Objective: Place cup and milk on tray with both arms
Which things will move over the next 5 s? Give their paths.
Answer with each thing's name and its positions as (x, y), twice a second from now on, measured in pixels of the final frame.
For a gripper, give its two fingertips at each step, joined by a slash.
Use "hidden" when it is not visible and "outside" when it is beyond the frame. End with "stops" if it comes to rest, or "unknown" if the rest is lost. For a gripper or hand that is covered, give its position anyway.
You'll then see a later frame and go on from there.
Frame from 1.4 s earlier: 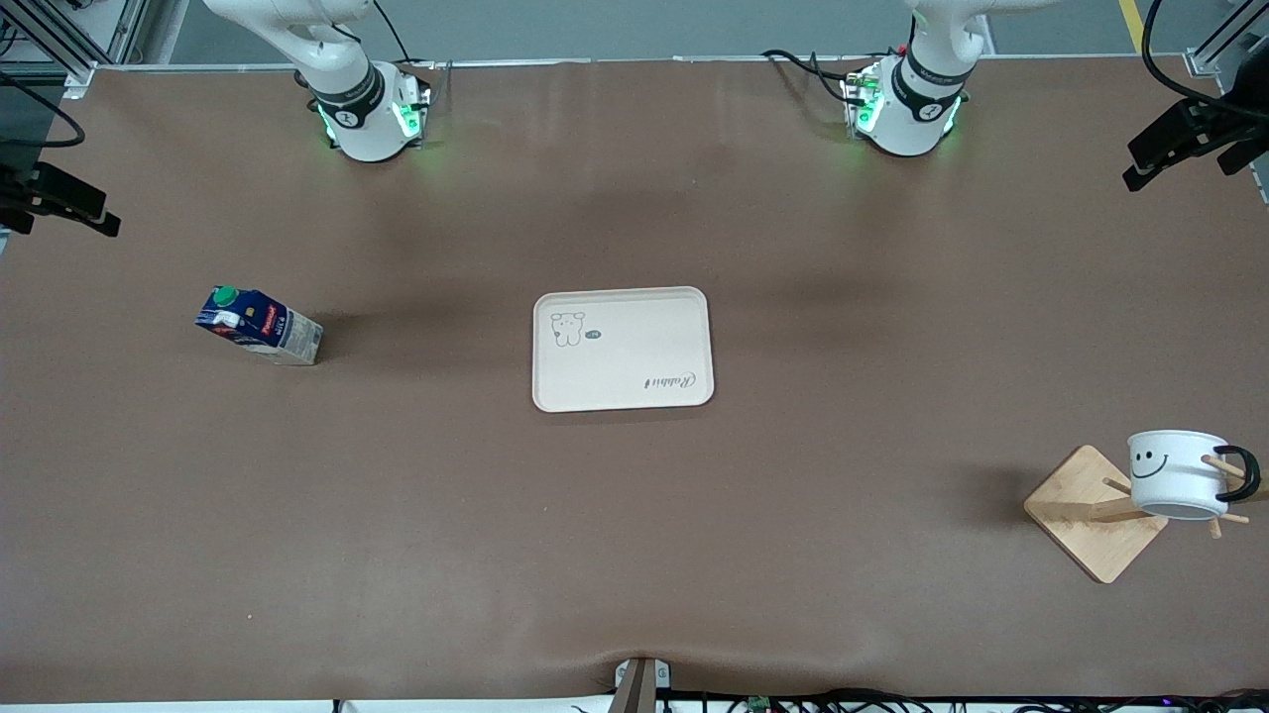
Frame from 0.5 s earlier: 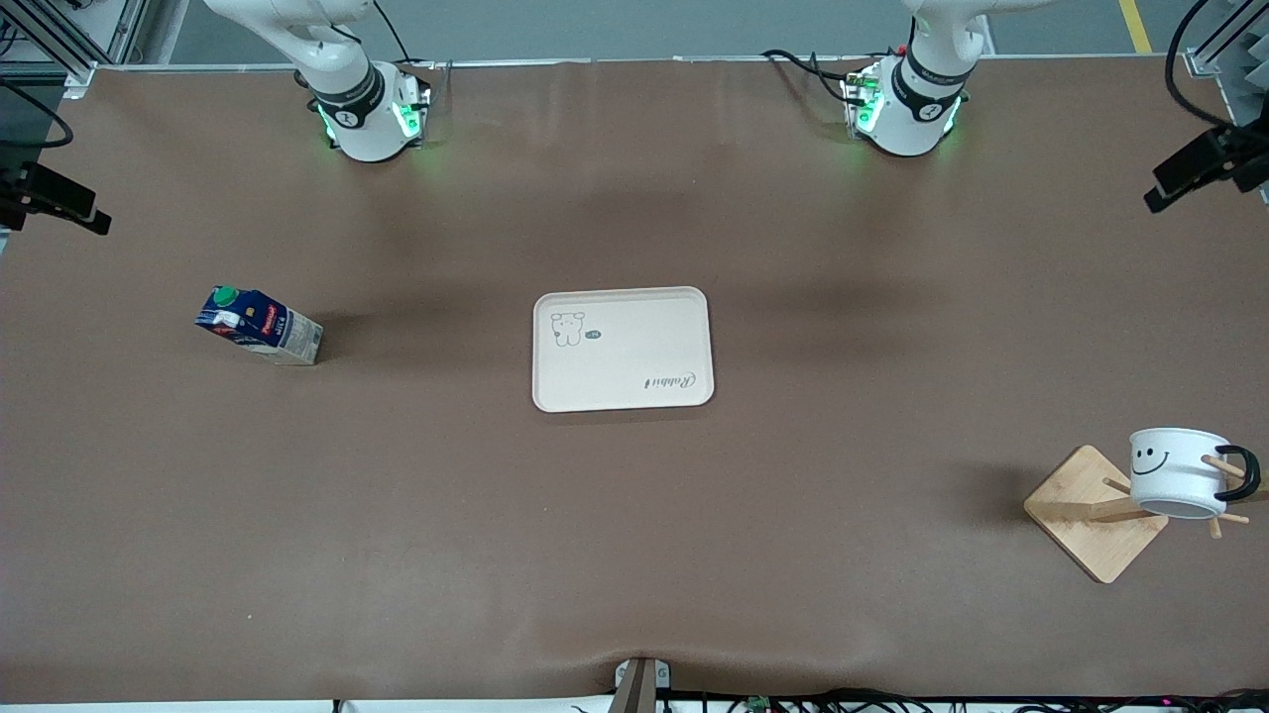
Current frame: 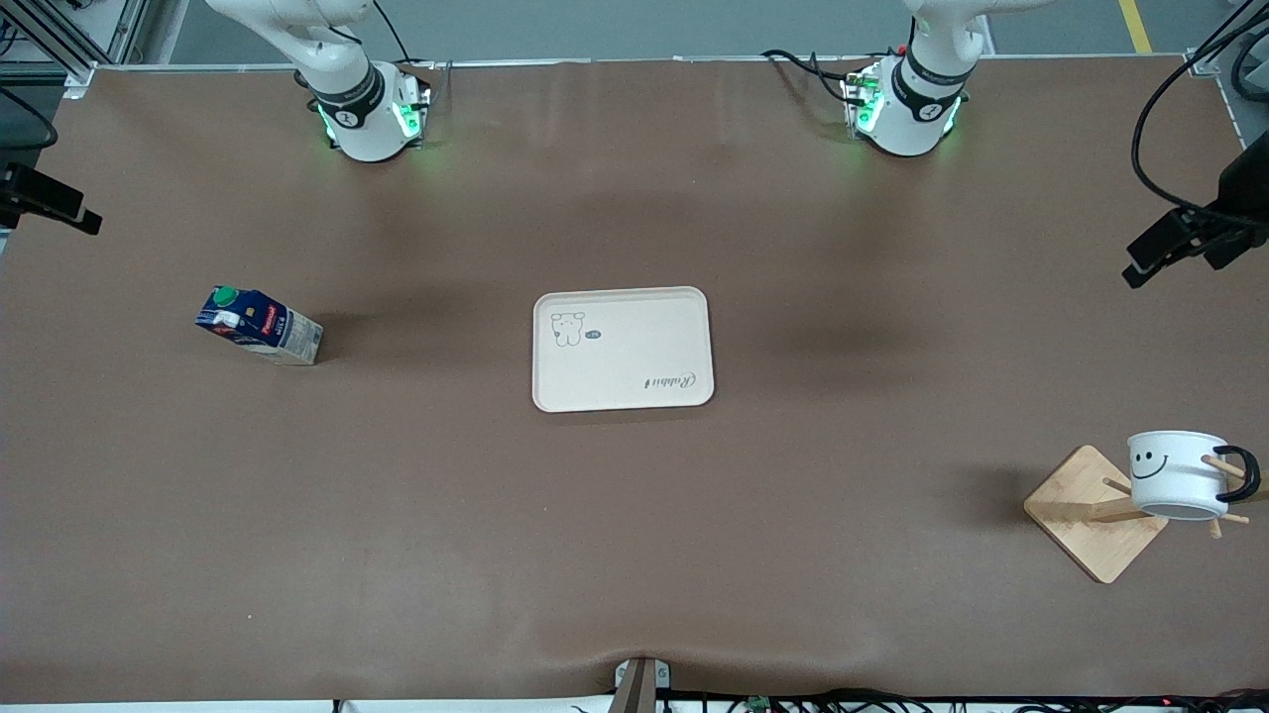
robot's left gripper: (1133, 281)/(1208, 263) (1140, 295)/(1209, 276) (1120, 300)/(1185, 282) (1076, 301)/(1141, 285) (1072, 313)/(1134, 295) (1081, 331)/(1139, 311) (1081, 345)/(1135, 326) (1095, 362)/(1147, 342) (1119, 393)/(1168, 376) (1139, 425)/(1177, 412) (1145, 454)/(1153, 451)

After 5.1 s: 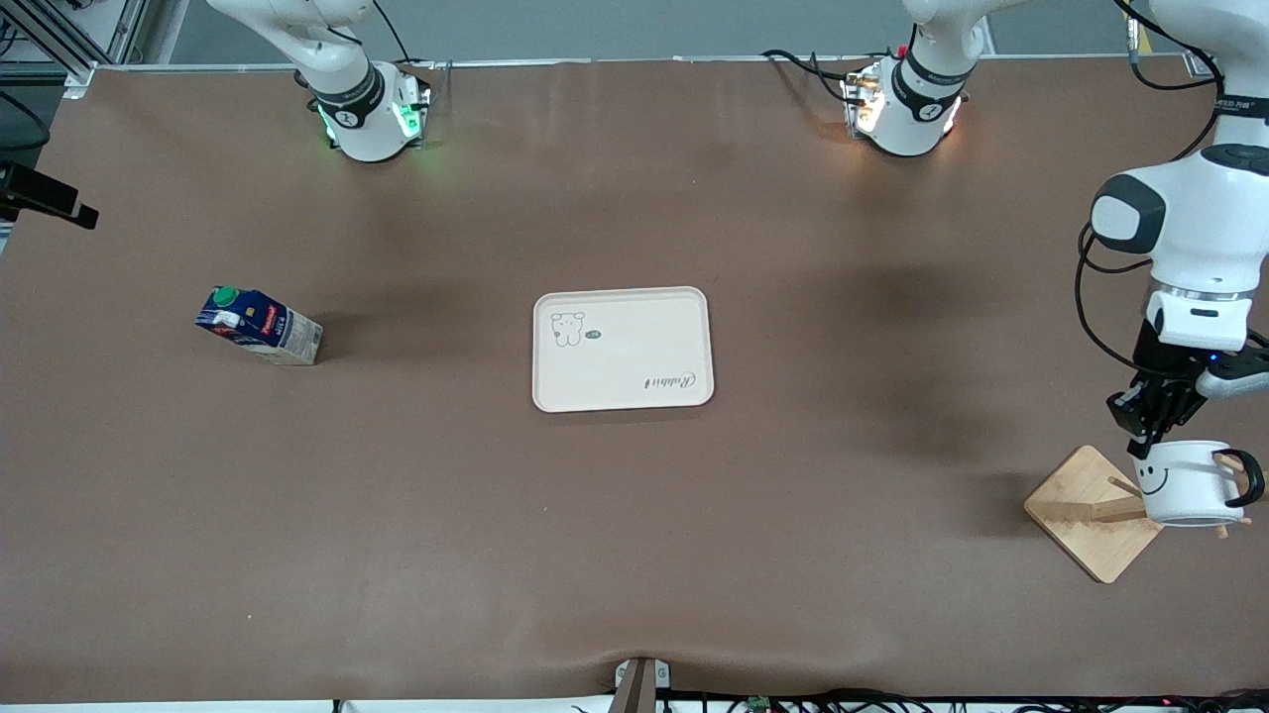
white smiley mug: (1194, 483) (1149, 461) (1104, 439) (1048, 414) (927, 375) (807, 337) hidden hidden (676, 305) stops
robot's left gripper: (1142, 455)/(1149, 454) (1121, 466)/(1126, 465) (1087, 438)/(1091, 437) (1001, 380)/(1005, 379) (866, 336)/(870, 335) (771, 305)/(775, 304) (672, 278)/(676, 276) (650, 286)/(653, 284) (643, 288)/(656, 280) (631, 306)/(655, 290) (667, 363)/(717, 332)
robot's right gripper: (20, 213)/(93, 221) (19, 213)/(92, 221) (24, 218)/(94, 225) (25, 234)/(94, 243) (30, 273)/(95, 275) (58, 312)/(115, 313) (125, 311)/(174, 314) (177, 315)/(223, 318) (201, 311)/(248, 313) (209, 297)/(241, 298) (188, 293)/(224, 290)

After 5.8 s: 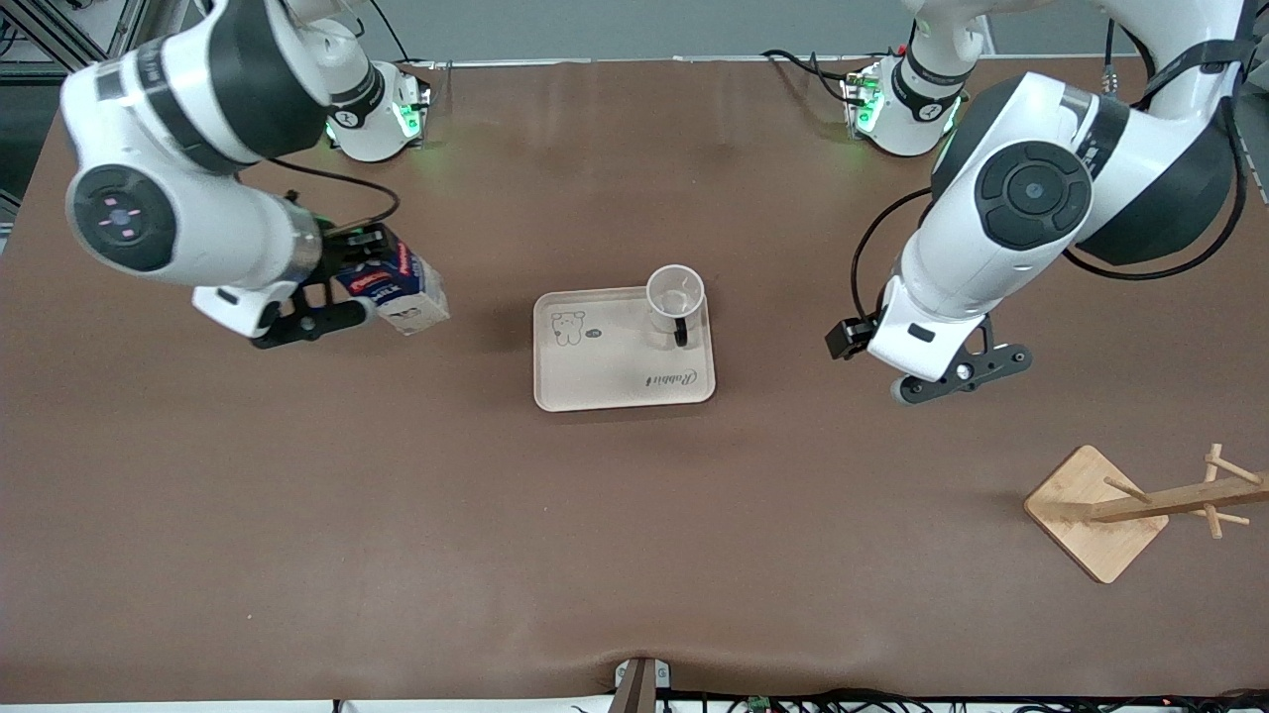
blue and white milk carton: (393, 283) (474, 309) (519, 318) (557, 320) stops
robot's left gripper: (849, 350)/(918, 328) (900, 318)/(977, 296) (918, 283)/(1000, 260) (971, 279)/(1057, 260) (1021, 235)/(1109, 217) (1049, 214)/(1135, 198) (1055, 217)/(1139, 201) (1061, 226)/(1145, 212) (1055, 225)/(1139, 211) (1057, 223)/(1140, 209) (1087, 225)/(1172, 210)
robot's right gripper: (347, 262)/(387, 252) (440, 283)/(479, 276) (490, 300)/(527, 294) (540, 300)/(575, 298) (552, 298)/(587, 296) (543, 304)/(595, 301) (507, 303)/(569, 303) (404, 307)/(473, 316) (284, 298)/(361, 312) (189, 294)/(270, 304) (166, 268)/(242, 281)

